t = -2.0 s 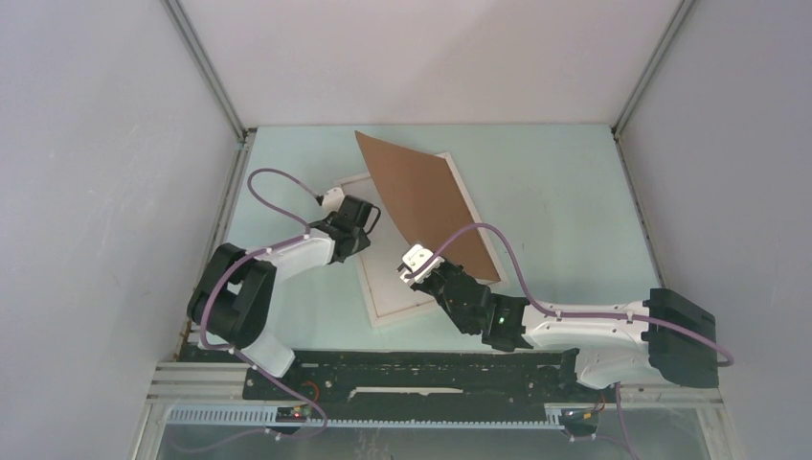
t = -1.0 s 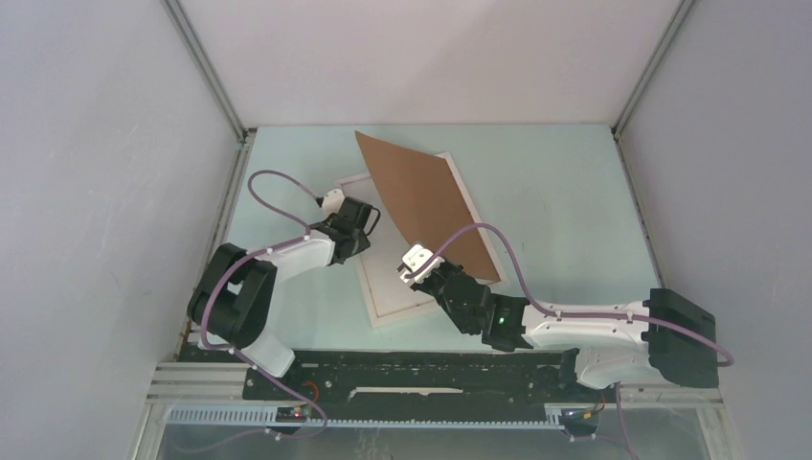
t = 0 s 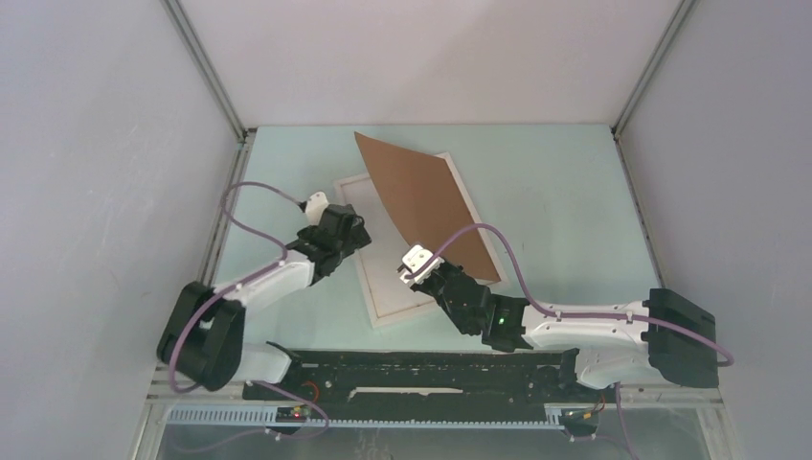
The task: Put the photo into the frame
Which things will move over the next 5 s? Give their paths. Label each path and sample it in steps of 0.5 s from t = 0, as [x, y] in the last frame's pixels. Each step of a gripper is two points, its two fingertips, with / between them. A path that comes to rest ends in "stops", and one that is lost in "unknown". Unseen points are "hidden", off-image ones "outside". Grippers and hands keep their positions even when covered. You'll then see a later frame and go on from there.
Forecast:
robot's left gripper: [331, 248]/[361, 233] [303, 251]/[335, 242] [317, 251]/[334, 247] [322, 243]/[347, 235] [333, 253]/[356, 246] [343, 245]/[362, 240] [346, 246]/[360, 242] [354, 244]/[355, 244] [344, 247]/[361, 241] [351, 277]/[373, 268] [360, 289]/[371, 284]

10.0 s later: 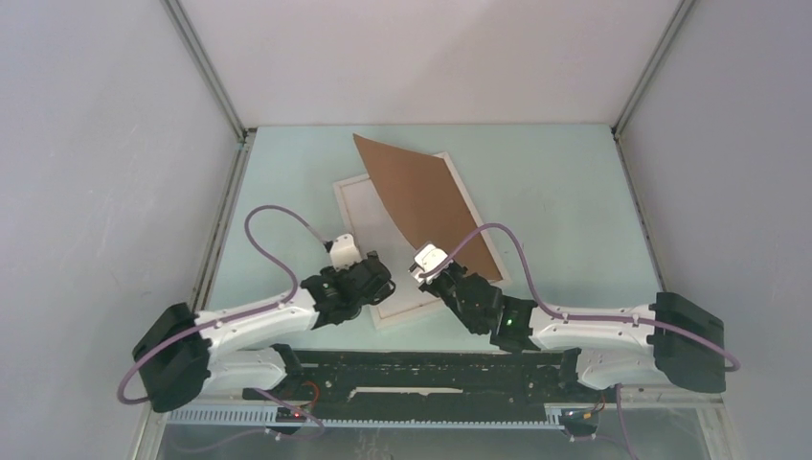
brown backing board: [426, 208] [422, 220] [424, 230] stops
robot's left gripper: [353, 288]/[381, 279] [306, 273]/[332, 256] [308, 273]/[334, 258] [338, 270]/[361, 254] [360, 283]/[383, 268] [371, 263]/[393, 248] [350, 260]/[378, 248] [356, 276]/[384, 265] [361, 285]/[389, 275] stops
robot's right gripper: [422, 253]/[422, 253] [412, 269]/[412, 269] [401, 307]/[419, 282] [411, 295]/[438, 269] [497, 211]/[520, 219] [493, 241]/[510, 253] [488, 271]/[504, 279] [494, 278]/[497, 279] [491, 278]/[500, 282] [492, 278]/[501, 282] [486, 286]/[494, 289]

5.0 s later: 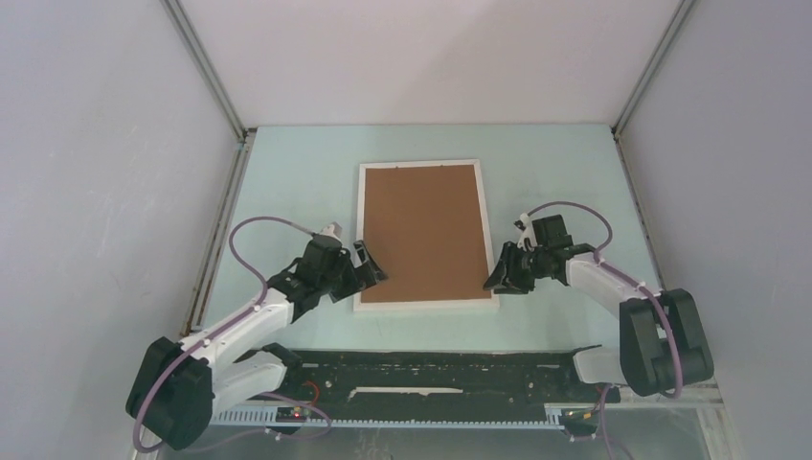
brown backing board: [424, 233] [424, 229] [421, 229] [416, 221] [416, 220] [416, 219] [416, 219] [416, 219] [417, 216] [432, 230] [435, 236]
white picture frame: [424, 235] [424, 234] [422, 231] [418, 224] [417, 222] [417, 221] [417, 221] [417, 221] [419, 219] [432, 232] [435, 237]
robot's left gripper: [358, 288]/[385, 276] [362, 279]/[387, 267] [361, 281]/[388, 269] [358, 272]/[387, 261] [359, 268]/[388, 257] [360, 269]/[391, 259] [354, 259]/[385, 251] [343, 277]/[366, 259] [353, 261]/[374, 242] [351, 242]/[374, 225] [322, 243]/[348, 224]
robot's right gripper: [485, 287]/[493, 290] [482, 281]/[489, 284] [480, 279]/[487, 282] [476, 272]/[482, 274] [477, 268]/[482, 270] [477, 262]/[484, 264] [475, 261]/[491, 264] [481, 255]/[499, 262] [475, 261]/[487, 267] [453, 304]/[467, 310] [489, 234]/[514, 244]

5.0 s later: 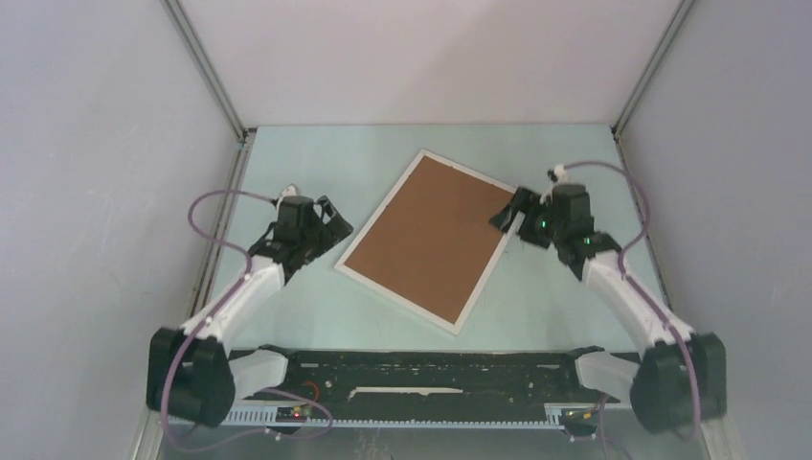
brown backing board: [435, 236] [435, 236] [445, 243] [429, 253] [429, 253] [429, 253] [432, 251] [430, 251] [418, 254] [407, 256] [403, 257]
white picture frame: [435, 238] [435, 238] [445, 244] [429, 254] [429, 254] [429, 254] [432, 253] [430, 252] [418, 255] [407, 257] [403, 258]
robot's left gripper: [324, 247]/[350, 228] [358, 296]/[383, 280] [368, 279]/[393, 263] [341, 264]/[364, 252] [346, 275]/[370, 259] [354, 279]/[377, 262] [362, 276]/[387, 263] [362, 275]/[387, 263] [363, 278]/[392, 271] [405, 254]/[437, 254] [335, 253]/[365, 238]
robot's right gripper: [491, 221]/[517, 231] [479, 145]/[497, 155] [501, 186]/[516, 198] [501, 229]/[518, 241] [502, 231]/[518, 243] [500, 231]/[517, 242] [503, 227]/[520, 238] [503, 227]/[520, 237] [503, 226]/[519, 236] [483, 233]/[498, 242] [486, 237]/[504, 247]

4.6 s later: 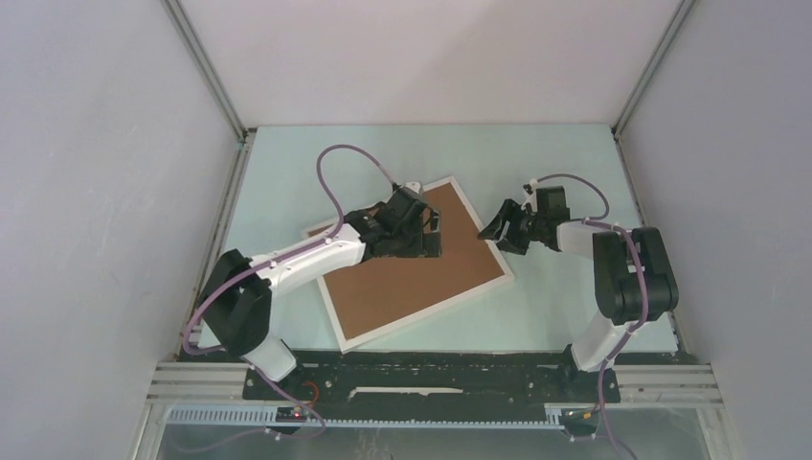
brown backing board: [403, 257] [403, 257] [403, 257] [405, 254] [408, 250] [409, 250] [408, 249] [413, 243] [418, 234] [420, 233] [422, 214]
white picture frame: [403, 258] [403, 258] [403, 258] [405, 256] [408, 253] [409, 251] [408, 250] [413, 244] [418, 235] stops
robot's left gripper: [406, 249]/[439, 249] [320, 265]/[346, 246] [326, 285]/[348, 262] [327, 291]/[351, 269] [337, 282]/[362, 264] [341, 284]/[370, 268] [341, 286]/[375, 277] [347, 275]/[374, 258] [352, 259]/[376, 241] [353, 258]/[377, 241] [354, 219]/[368, 202]
robot's right gripper: [481, 235]/[496, 245] [487, 237]/[507, 247] [481, 242]/[501, 250] [481, 242]/[501, 250] [480, 237]/[500, 245] [480, 233]/[499, 240] [477, 230]/[496, 237] [480, 226]/[500, 232] [484, 222]/[504, 228] stops

